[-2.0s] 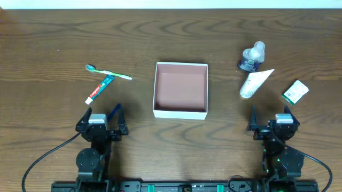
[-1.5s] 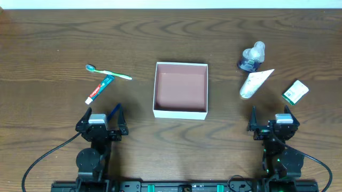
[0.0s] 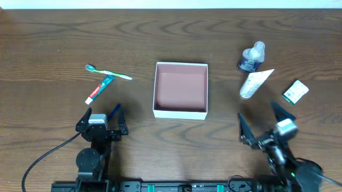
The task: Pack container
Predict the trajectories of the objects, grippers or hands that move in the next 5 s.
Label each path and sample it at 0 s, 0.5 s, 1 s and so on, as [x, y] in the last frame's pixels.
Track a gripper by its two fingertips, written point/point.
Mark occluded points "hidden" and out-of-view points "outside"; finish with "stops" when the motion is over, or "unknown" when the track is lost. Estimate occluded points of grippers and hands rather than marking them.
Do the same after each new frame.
white lotion tube: [255, 83] [255, 83] [255, 83] [255, 83] [255, 83] [255, 83] [255, 83] [255, 82] [255, 82] [254, 84] [249, 80]
robot's right gripper: [240, 114]/[270, 100] [229, 130]/[253, 106] [236, 92]/[261, 85] [233, 74]/[256, 75] [259, 71]/[283, 88] [260, 63]/[280, 80] [251, 69]/[265, 79] [250, 74]/[257, 79] [252, 74]/[263, 79] [259, 75]/[259, 75] [257, 87]/[257, 87]

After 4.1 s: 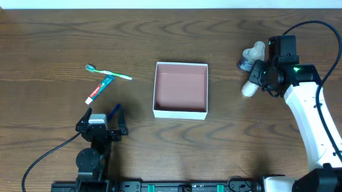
white lotion tube: [255, 82] [253, 85] [247, 77] [215, 61] [178, 60] [167, 63] [166, 64] [163, 68] stops
robot's right gripper: [255, 74]/[262, 77] [259, 76]/[259, 76] [256, 83]/[256, 83] [222, 56]/[222, 56] [180, 60]/[180, 60] [169, 62]/[169, 62] [169, 61]/[169, 61] [162, 63]/[172, 61] [161, 64]/[168, 63] [163, 64]/[163, 64] [165, 63]/[165, 63]

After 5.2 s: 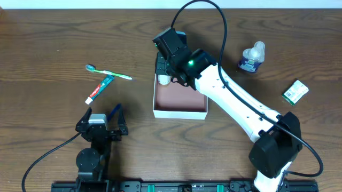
robot's right gripper: [166, 63]/[166, 63] [167, 64]/[167, 64] [156, 62]/[177, 68] [157, 59]/[186, 60] [229, 45]/[262, 51] [251, 41]/[281, 45] [250, 47]/[275, 45] [247, 50]/[264, 48] [249, 50]/[259, 48] [251, 50]/[257, 49] [250, 47]/[257, 46]

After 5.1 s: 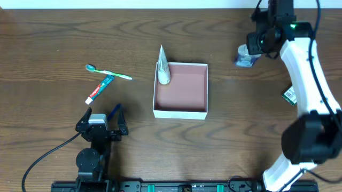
blue pump soap bottle: [248, 53] [227, 53] [196, 57] [185, 62] [183, 66] [183, 69] stops
robot's right gripper: [250, 45]/[257, 43] [230, 39]/[237, 38] [198, 44]/[205, 43] [185, 52]/[193, 50] [184, 54]/[190, 52] [181, 59]/[188, 57] [180, 59]/[187, 57] [175, 60]/[188, 55] [177, 48]/[201, 40] [269, 54]/[298, 71] [291, 78]/[309, 100]

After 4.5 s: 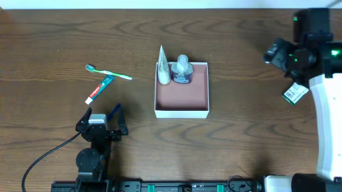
green and white soap packet: [296, 92] [296, 92] [296, 92] [295, 92] [294, 93] [288, 88] [260, 62] [218, 61] [203, 67] [200, 73] [199, 79]
robot's right gripper: [272, 56]/[300, 73] [292, 79]/[311, 100] [293, 78]/[311, 97] [285, 84]/[304, 101] [290, 89]/[302, 100] [283, 86]/[293, 94] [252, 61]/[262, 65] [208, 61]/[220, 61] [196, 68]/[208, 70] [192, 70]/[205, 73] [190, 68]/[206, 72]

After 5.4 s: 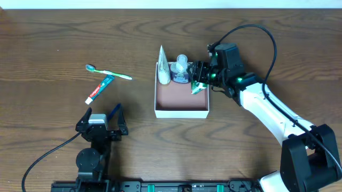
robot's right gripper: [188, 69]/[202, 72] [182, 82]/[197, 83] [185, 83]/[202, 80] [187, 79]/[205, 75] [188, 80]/[206, 76] [188, 81]/[206, 77] [188, 83]/[205, 79] [186, 86]/[203, 81] [181, 85]/[198, 79] [173, 89]/[189, 82] [176, 99]/[193, 92]

